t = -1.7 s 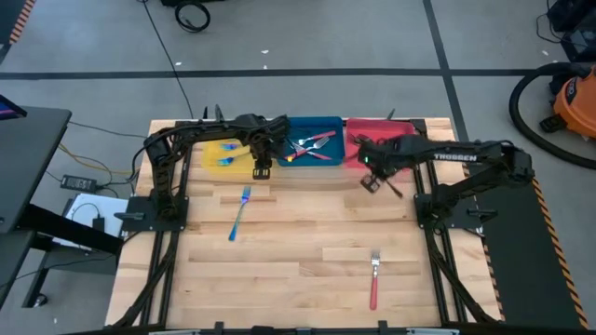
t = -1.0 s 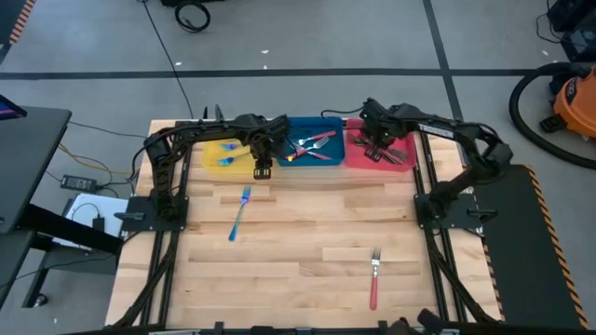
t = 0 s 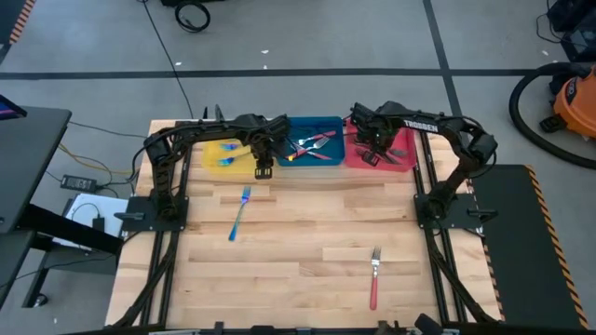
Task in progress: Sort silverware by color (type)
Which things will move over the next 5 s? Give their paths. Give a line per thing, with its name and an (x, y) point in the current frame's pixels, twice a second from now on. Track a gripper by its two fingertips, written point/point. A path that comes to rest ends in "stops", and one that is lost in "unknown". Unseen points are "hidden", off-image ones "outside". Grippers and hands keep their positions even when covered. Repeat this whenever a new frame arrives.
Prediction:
pink-handled fork: (374, 279) (374, 279) (374, 279) (374, 279) (374, 279) (374, 278) (374, 277) (373, 275) (378, 277) (349, 222) (330, 174)
robot's right gripper: (381, 151)/(382, 149) (384, 168)/(386, 165) (382, 195)/(388, 189) (384, 234)/(391, 228) (379, 247)/(386, 243) (377, 252)/(383, 247) (375, 252)/(380, 247) (375, 250)/(378, 247) (375, 248)/(375, 248) (356, 206)/(356, 206) (349, 148)/(350, 148)

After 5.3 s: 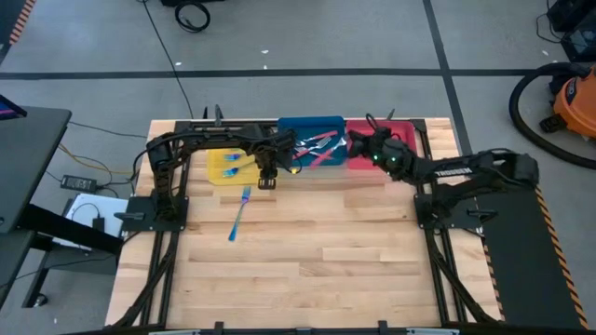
pink-handled fork: (329, 151) (313, 144) (308, 150) stops
iridescent blue fork: (239, 213) (239, 213) (239, 213) (239, 213) (239, 213) (239, 218) (237, 229) stops
yellow tray: (242, 159) (241, 159) (240, 159) (240, 160) (240, 160) (239, 163) (237, 172) (237, 173) (237, 171) (238, 168) (239, 159)
iridescent blue fork: (248, 164) (246, 165) (246, 165) (245, 166) (245, 166) (244, 169) (243, 178) (243, 179) (243, 178) (244, 175) (245, 167)
robot's left gripper: (274, 171)/(273, 175) (268, 173)/(268, 178) (268, 173)/(267, 178) (267, 173)/(267, 178) (266, 174)/(266, 178) (260, 176)/(261, 181) (261, 189)/(262, 193) (255, 173)/(256, 178) (244, 204)/(244, 209) (239, 194)/(240, 199) (245, 182)/(246, 186)
robot's right gripper: (350, 131)/(350, 131) (333, 120)/(333, 120) (322, 132)/(323, 132) (318, 136)/(322, 135) (313, 139)/(318, 136) (321, 133)/(327, 130) (329, 125)/(335, 120) stops

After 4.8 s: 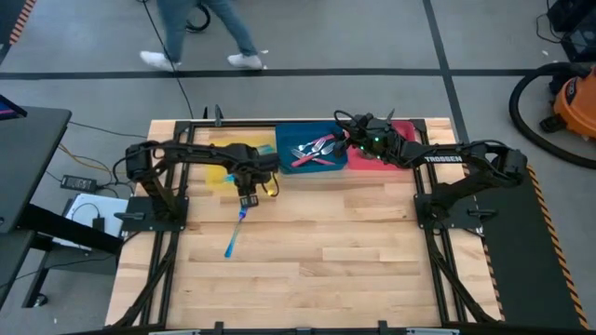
iridescent blue fork: (237, 229) (237, 229) (237, 229) (237, 229) (238, 230) (238, 230) (237, 229) (237, 229) (239, 223) (246, 191) (239, 153)
robot's left gripper: (247, 187)/(247, 191) (244, 180)/(245, 184) (245, 214)/(246, 218) (238, 221)/(241, 225) (234, 222)/(237, 226) (240, 222)/(243, 225) (243, 222)/(246, 225) (242, 222)/(243, 224) (244, 220)/(244, 220) (252, 189)/(252, 190) (246, 144)/(246, 144)

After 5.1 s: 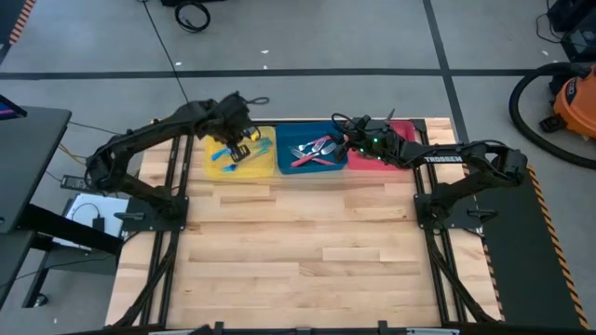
robot's left gripper: (240, 140)/(241, 140) (242, 147)/(243, 147) (243, 151)/(244, 152) (243, 151)/(244, 152) (249, 147)/(250, 149) (236, 152)/(237, 154) (240, 171)/(241, 173) (243, 186)/(243, 189) (243, 197)/(243, 200) (242, 198)/(242, 200) (240, 192)/(241, 194)
robot's right gripper: (328, 133)/(334, 127) (329, 136)/(335, 129) (329, 140)/(335, 134) (329, 141)/(335, 134) (332, 149)/(335, 141) (378, 148)/(380, 138) (378, 174)/(379, 164) (370, 191)/(370, 181) (370, 195)/(369, 185) (370, 195)/(369, 185) (372, 189)/(371, 179)

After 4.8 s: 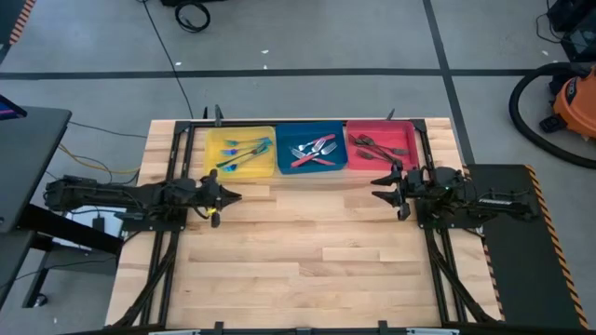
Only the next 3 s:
robot's left gripper: (242, 196)/(242, 198) (234, 185)/(234, 188) stops

